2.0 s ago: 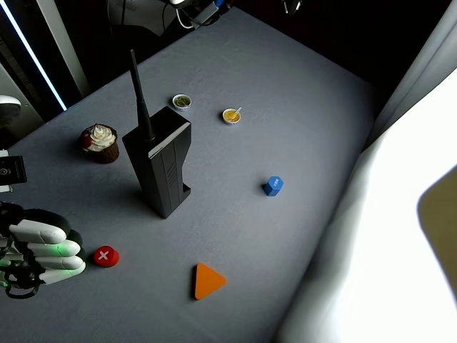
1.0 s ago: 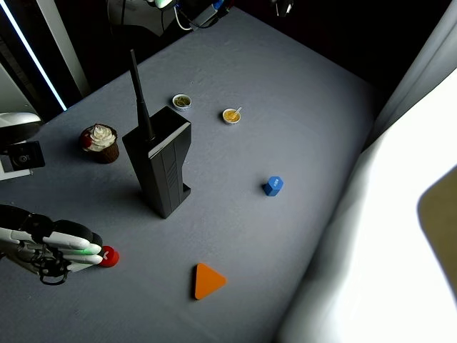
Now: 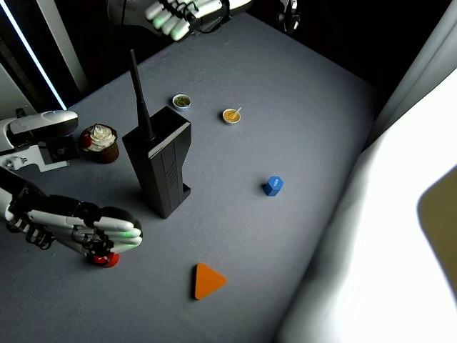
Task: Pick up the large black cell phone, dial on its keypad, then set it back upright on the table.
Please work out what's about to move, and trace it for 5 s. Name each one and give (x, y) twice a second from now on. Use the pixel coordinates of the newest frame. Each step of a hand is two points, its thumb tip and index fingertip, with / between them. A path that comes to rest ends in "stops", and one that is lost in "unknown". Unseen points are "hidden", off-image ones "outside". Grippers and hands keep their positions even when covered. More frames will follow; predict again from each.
left robot hand: (75, 119)/(133, 224) (96, 113)/(149, 217) (120, 117)/(160, 215) (140, 121)/(171, 210) (147, 118)/(174, 206) (150, 107)/(181, 194) (153, 105)/(189, 185) (155, 111)/(191, 182) (154, 115)/(192, 177) (153, 118)/(193, 170) (155, 117)/(192, 162)
right robot hand: (168, 0)/(149, 15) (170, 0)/(151, 22) (167, 0)/(145, 22) (168, 0)/(145, 29) (173, 0)/(151, 39) (176, 0)/(155, 33) (182, 0)/(164, 32) (190, 0)/(175, 39) (196, 0)/(182, 47) (201, 1)/(189, 54) (207, 8)/(196, 58)

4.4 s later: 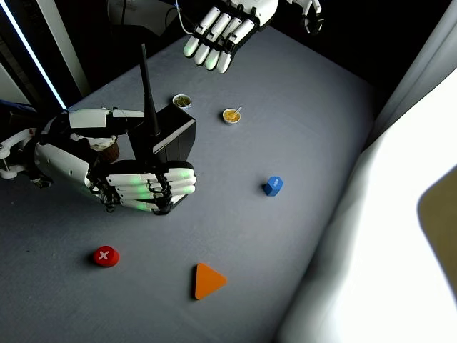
large black cell phone: (164, 155) (164, 155) (165, 154) (165, 152) (165, 140) (160, 127) (154, 121) (149, 116) (149, 104) (153, 100) (159, 94)
left robot hand: (152, 119)/(193, 172) (154, 117)/(192, 163) (157, 116)/(191, 154) (157, 113)/(190, 145) (153, 99)/(193, 129) (139, 83)/(187, 109) (126, 77)/(179, 98) (114, 74)/(171, 89) (107, 63)/(170, 68) (109, 59)/(174, 62) (119, 50)/(183, 52)
right robot hand: (200, 0)/(187, 54) (206, 6)/(195, 57) (212, 13)/(202, 61) (218, 19)/(210, 65) (218, 30)/(215, 62) (214, 21)/(215, 42) (212, 10)/(204, 27) (211, 0)/(190, 14) (212, 11)/(184, 14) (223, 20)/(188, 26) (226, 34)/(191, 39)

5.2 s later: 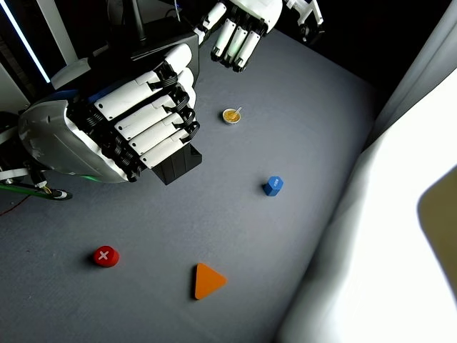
large black cell phone: (162, 92) (169, 83) (168, 74) (169, 74) (169, 72) (167, 71) (166, 70) (159, 77) (154, 85) (154, 88) (153, 96)
left robot hand: (123, 47)/(187, 48) (129, 38)/(193, 36) (127, 26)/(192, 24) (128, 26)/(193, 23) (128, 24)/(193, 21) (126, 22)/(192, 19) (124, 20)/(190, 17) (118, 26)/(183, 25) (116, 35)/(179, 36) (116, 38)/(178, 41) (114, 47)/(176, 51)
right robot hand: (227, 39)/(193, 44) (228, 56)/(194, 51) (228, 67)/(193, 61) (239, 79)/(205, 94) (230, 81)/(194, 76) (247, 68)/(213, 77) (248, 59)/(216, 73) (234, 65)/(198, 65) (220, 77)/(182, 57) (215, 81)/(179, 56) (223, 69)/(187, 56)

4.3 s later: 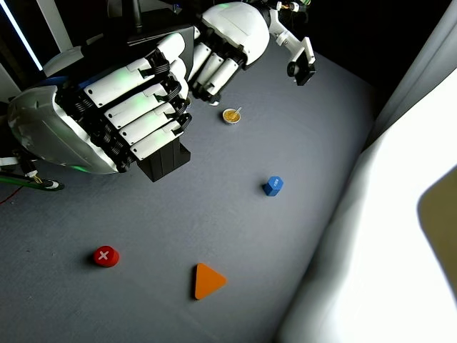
large black cell phone: (154, 85) (153, 93) (152, 101) (151, 109) (148, 128) (146, 141) (145, 138) (141, 143) (138, 150) (137, 162) (139, 169)
left robot hand: (116, 35)/(179, 36) (115, 43)/(177, 47) (113, 52)/(175, 58) (111, 60)/(173, 69) (111, 78)/(172, 91) (110, 92)/(172, 108) (106, 90)/(169, 107) (102, 101)/(165, 117) (100, 111)/(163, 126) (101, 126)/(160, 143) (109, 132)/(162, 152)
right robot hand: (211, 86)/(176, 56) (220, 74)/(184, 56) (229, 62)/(192, 56) (237, 50)/(200, 56) (236, 49)/(198, 55) (236, 49)/(197, 54) (240, 50)/(203, 59) (239, 51)/(203, 64) (236, 51)/(204, 71) (216, 49)/(210, 81) (206, 42)/(208, 78)

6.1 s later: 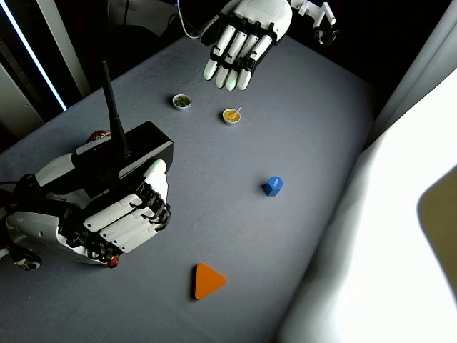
large black cell phone: (140, 177) (140, 180) (141, 179) (143, 179) (144, 184) stops
left robot hand: (112, 141)/(162, 163) (113, 146)/(161, 166) (113, 146)/(161, 166) (112, 148)/(162, 166) (107, 146)/(176, 188) (82, 126)/(174, 229) (72, 114)/(167, 232) (54, 109)/(154, 235) (9, 131)/(113, 239) (0, 130)/(46, 219) (0, 139)/(27, 222)
right robot hand: (204, 42)/(207, 77) (206, 44)/(208, 79) (206, 44)/(208, 79) (204, 39)/(209, 76) (203, 34)/(205, 69) (204, 26)/(205, 59) (200, 23)/(201, 56) (198, 20)/(201, 53) (203, 19)/(216, 53) (204, 24)/(217, 56) (204, 25)/(218, 57)

